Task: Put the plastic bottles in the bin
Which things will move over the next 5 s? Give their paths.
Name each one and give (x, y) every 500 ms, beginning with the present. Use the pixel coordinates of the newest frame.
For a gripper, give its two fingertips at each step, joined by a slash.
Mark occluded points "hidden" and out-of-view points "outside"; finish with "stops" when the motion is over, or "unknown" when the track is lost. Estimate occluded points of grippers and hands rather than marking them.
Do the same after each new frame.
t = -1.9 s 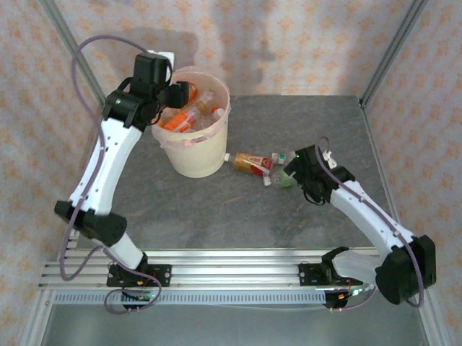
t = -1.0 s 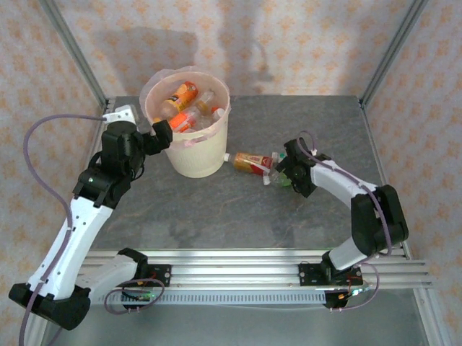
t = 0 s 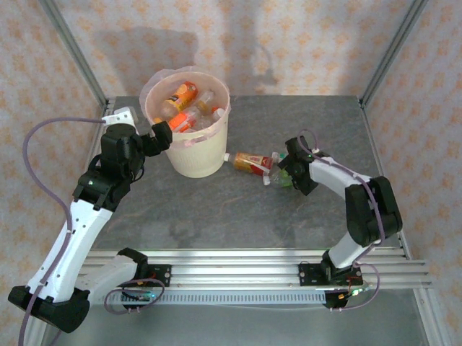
green-label plastic bottle: (287, 178) (289, 185) (295, 192) (297, 195) (297, 197) (297, 183) (288, 166) (272, 162) (258, 162) (258, 160) (256, 159)
robot's left gripper: (133, 134)/(162, 124) (134, 133)/(163, 123) (135, 132)/(164, 122) (135, 133)/(163, 122) (135, 134)/(163, 122) (141, 132)/(168, 121) (170, 130)/(195, 125) (209, 138)/(229, 142) (231, 132)/(250, 136) (243, 136)/(259, 138) (246, 139)/(260, 141)
robot's right gripper: (287, 167)/(304, 185) (289, 177)/(305, 193) (291, 181)/(306, 194) (290, 189)/(306, 199) (292, 191)/(303, 197) (295, 170)/(306, 177) (280, 154)/(289, 159) (267, 151)/(275, 153) (242, 160)/(251, 155) stops

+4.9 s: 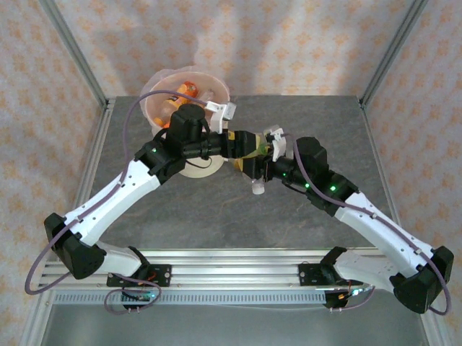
green-label plastic bottle: (257, 159) (253, 156) (245, 140) (191, 87) (191, 96) (195, 105) (201, 113) (197, 112) (192, 109) (190, 112) (190, 116)
robot's left gripper: (245, 138)/(259, 140) (249, 142)/(257, 143) (239, 128)/(248, 129) (181, 75)/(194, 76) (182, 75)/(196, 78) (198, 86)/(210, 90) (200, 93)/(222, 100) (183, 84)/(211, 93) (164, 75)/(193, 83) (160, 69)/(192, 76) (138, 99)/(159, 100)
robot's right gripper: (240, 159)/(250, 153) (238, 154)/(247, 149) (235, 156)/(255, 146) (247, 151)/(269, 145) (259, 148)/(284, 148) (264, 148)/(290, 150) (264, 147)/(290, 150) (264, 148)/(290, 150) (263, 148)/(290, 150) (261, 146)/(288, 149) (270, 144)/(297, 150)

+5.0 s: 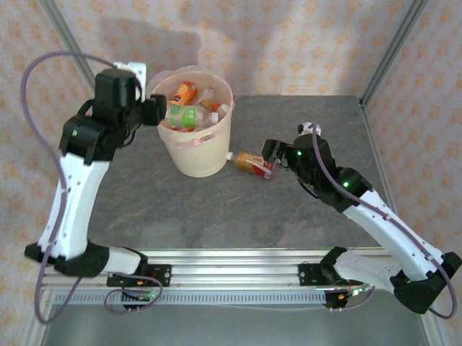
green-label plastic bottle: (190, 116) (190, 116) (191, 114) (194, 109) (201, 100) (209, 91) stops
red-and-gold-label tea bottle: (253, 164) (253, 164) (253, 164) (253, 164) (253, 164) (253, 164) (253, 164) (253, 164) (253, 164) (249, 172) (248, 172)
robot's left gripper: (138, 98)/(159, 99) (174, 125)/(185, 127) (177, 122)/(187, 124) (177, 110)/(186, 111) (191, 98)/(200, 99) (182, 98)/(195, 99) (144, 112)/(177, 109) (128, 127)/(161, 120) stops
robot's right gripper: (270, 144)/(297, 150) (286, 142)/(312, 154) (289, 144)/(315, 156) (289, 144)/(315, 156) (290, 144)/(316, 156) (294, 146)/(320, 159) (265, 156)/(292, 158) (246, 156)/(269, 151) (242, 161)/(264, 155) (242, 176)/(262, 170) (245, 185)/(265, 180)

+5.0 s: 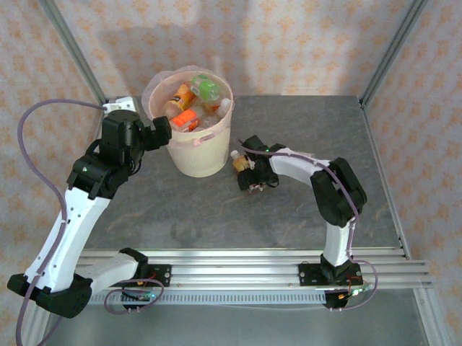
red-and-gold-label tea bottle: (248, 172) (250, 170) (259, 143) (269, 132) (268, 129) (267, 127) (264, 126) (261, 125) (252, 121) (215, 105) (172, 84)
robot's left gripper: (128, 129)/(161, 121) (130, 129)/(162, 120) (161, 126)/(190, 122) (204, 130)/(229, 128) (226, 127)/(247, 128) (248, 130)/(267, 131) (257, 130)/(274, 132) (256, 129)/(270, 130) (250, 127)/(264, 128) (207, 103)/(223, 103) (158, 84)/(176, 84)
robot's right gripper: (245, 185)/(265, 180) (250, 186)/(266, 183) (254, 164)/(271, 163) (258, 154)/(273, 153) (255, 152)/(268, 150) (251, 152)/(264, 150) (249, 152)/(262, 150) (246, 150)/(259, 148) (242, 155)/(263, 151) (249, 153)/(271, 150) (259, 152)/(283, 152)

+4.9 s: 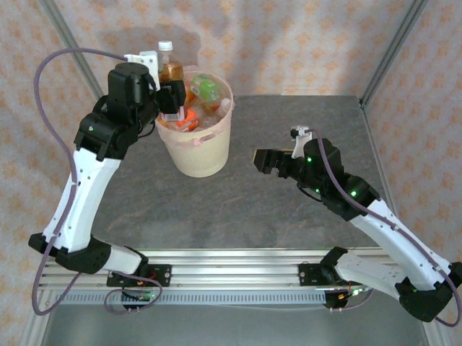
red-and-gold-label tea bottle: (170, 84) (178, 83) (187, 84) (194, 93) (199, 99) stops
clear square plastic bottle: hidden hidden (295, 160) (295, 160) (295, 160) (295, 160) (295, 160) (295, 160) (292, 167) (290, 174) (289, 173)
robot's left gripper: (161, 85)/(179, 85) (163, 84)/(180, 86) (181, 87)/(193, 80) (181, 101)/(195, 84) (172, 100)/(188, 81) (155, 101)/(174, 79) (134, 123)/(156, 104) (114, 137)/(136, 117) (115, 137)/(138, 117) (119, 136)/(141, 117) (121, 136)/(143, 116)
robot's right gripper: (258, 152)/(282, 152) (260, 151)/(285, 152) (265, 152)/(291, 155) (268, 155)/(294, 158) (268, 155)/(295, 158) (279, 141)/(308, 147) (285, 132)/(309, 140) (282, 137)/(304, 143) (283, 157)/(305, 164) (279, 167)/(300, 177) (276, 177)/(297, 184)

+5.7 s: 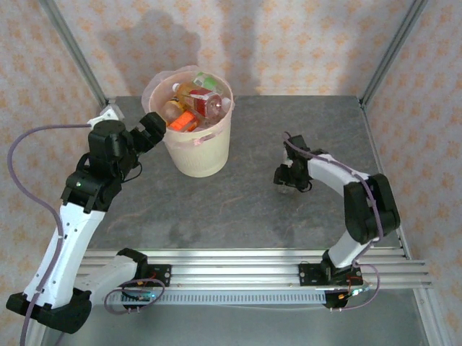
clear square plastic bottle: (288, 172) (276, 150) (255, 147) (241, 145) (237, 144) (224, 136) (182, 108) (180, 106) (178, 106) (180, 110) (182, 112)
robot's left gripper: (134, 135)/(156, 118) (153, 131)/(176, 117) (209, 128)/(234, 123) (221, 125)/(243, 123) (227, 124)/(242, 123) (223, 117)/(229, 116) (157, 85)/(163, 79) (160, 87)/(164, 81) (162, 90)/(166, 84) (157, 100)/(168, 86) (148, 101)/(163, 84)
robot's right gripper: (279, 181)/(292, 184) (267, 162)/(280, 163) (247, 163)/(258, 159) (232, 163)/(242, 158) (230, 161)/(240, 156) (225, 161)/(245, 152) (240, 154)/(263, 149) (244, 154)/(268, 149) stops

